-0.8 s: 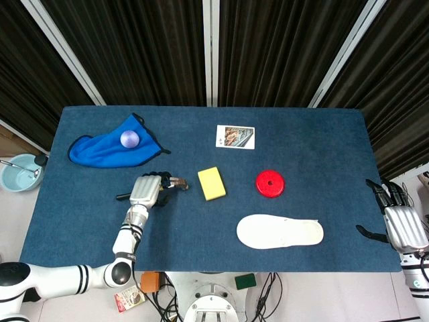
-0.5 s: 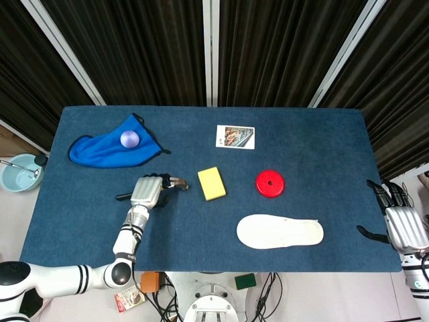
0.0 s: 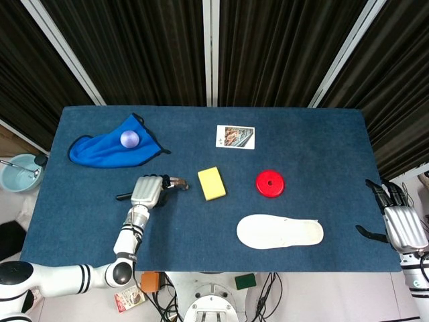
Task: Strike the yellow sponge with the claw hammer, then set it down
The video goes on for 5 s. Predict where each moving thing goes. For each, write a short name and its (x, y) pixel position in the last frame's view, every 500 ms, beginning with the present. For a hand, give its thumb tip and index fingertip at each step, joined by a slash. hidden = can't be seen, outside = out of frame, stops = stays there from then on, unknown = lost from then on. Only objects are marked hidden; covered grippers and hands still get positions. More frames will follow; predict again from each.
claw hammer: (153, 189) (153, 189) (153, 188) (149, 185) (151, 176) (172, 171) (176, 173) (179, 176) (174, 176) (153, 168) (151, 172)
left robot hand: (166, 195)/(168, 184) (165, 193)/(167, 184) (165, 193)/(166, 184) (164, 188)/(164, 180) (166, 180)/(168, 168) (186, 177)/(192, 167) (189, 179)/(195, 169) (191, 182)/(198, 173) (187, 182)/(192, 172) (168, 174)/(171, 164) (163, 179)/(168, 167)

